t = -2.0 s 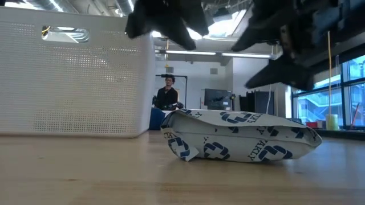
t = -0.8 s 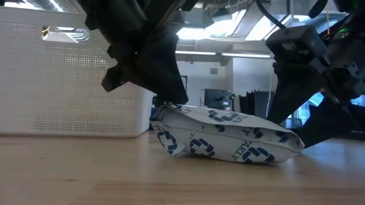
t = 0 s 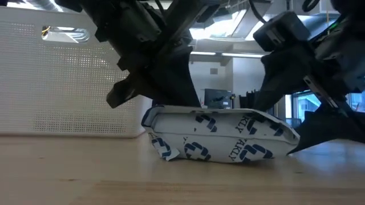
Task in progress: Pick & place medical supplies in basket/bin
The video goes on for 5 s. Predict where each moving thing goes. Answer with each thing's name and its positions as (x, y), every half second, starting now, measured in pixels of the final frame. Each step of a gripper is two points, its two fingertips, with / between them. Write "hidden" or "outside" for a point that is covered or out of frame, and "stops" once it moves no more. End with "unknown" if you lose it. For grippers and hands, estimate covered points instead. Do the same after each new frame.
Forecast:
white pouch with blue logos: (219, 134) (220, 133) (234, 125) (229, 69) (226, 35) hidden hidden (104, 11) (101, 22) (91, 40) (89, 45)
left gripper: (185, 116)/(201, 110) (182, 116)/(197, 109) (184, 110)/(200, 104) (185, 57)/(200, 51) (185, 26)/(200, 20) outside outside outside outside outside outside
right gripper: (250, 117)/(287, 154) (231, 101)/(277, 128) (248, 91)/(268, 111) (248, 41)/(264, 57) (248, 11)/(262, 24) outside outside (106, 14)/(113, 19) (112, 20)/(117, 26) (102, 31)/(108, 38) (100, 35)/(106, 42)

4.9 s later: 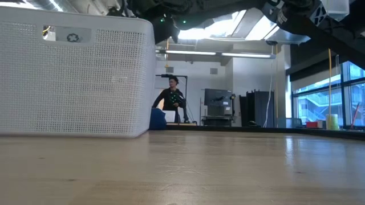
white pouch with blue logos: (88, 46) (92, 40) (94, 36) (94, 35) (92, 34) (88, 31) (83, 28) (80, 26) (73, 35) (66, 47) (65, 49)
left gripper: outside outside (92, 16)/(87, 9) (93, 18)/(87, 11) (91, 18)/(87, 12) (89, 15)/(84, 10) (86, 12)/(81, 8) (85, 13)/(80, 9) (78, 19)/(72, 15) (71, 31)/(66, 27) (74, 46)/(69, 41)
right gripper: (100, 36)/(106, 43) (103, 30)/(108, 38) (106, 26)/(109, 33) (104, 24)/(108, 32) (103, 22)/(108, 33) (103, 17)/(108, 33) (104, 12)/(108, 33) (104, 9)/(109, 33) (108, 14)/(113, 36) (111, 24)/(117, 43) (112, 30)/(120, 47)

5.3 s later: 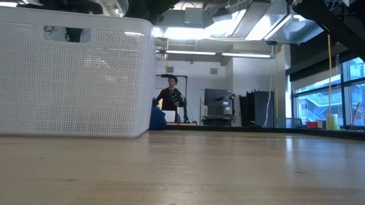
left gripper: (76, 51)/(71, 47) (84, 52)/(78, 49) (87, 66)/(81, 63) (90, 83)/(83, 80) (91, 91)/(84, 89) (95, 95)/(83, 93) (100, 95)/(79, 93) (103, 76)/(78, 74) outside outside outside
right gripper: (117, 31)/(124, 48) (120, 31)/(128, 48) (126, 32)/(133, 48) (131, 33)/(138, 48) (131, 33)/(138, 48) (131, 33)/(138, 48) (131, 33)/(138, 48) (131, 33)/(138, 48) outside outside outside

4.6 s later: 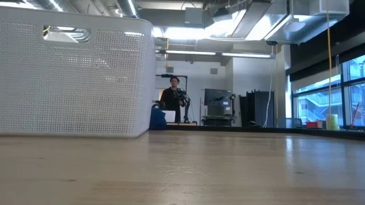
white perforated plastic basket: (70, 73) (70, 73) (70, 73) (70, 73) (70, 73) (70, 73) (70, 73) (71, 73) (79, 73) (95, 73) (115, 73)
left gripper: outside outside outside outside (73, 20)/(57, 21) (56, 37)/(44, 38) (49, 42)/(37, 50) (44, 42)/(25, 59) (34, 55)/(20, 66) (39, 63)/(28, 71) (61, 63)/(50, 71)
right gripper: outside outside outside outside (271, 8)/(277, 0) (274, 10)/(279, 0) (274, 12)/(279, 0) (274, 13)/(279, 0) (274, 13)/(279, 0) (275, 14)/(277, 0) (274, 21)/(270, 5)

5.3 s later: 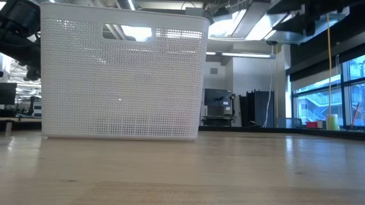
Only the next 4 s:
right gripper: (272, 28)/(266, 13) (274, 40)/(272, 32) (277, 51)/(278, 51) (279, 62)/(283, 71) stops

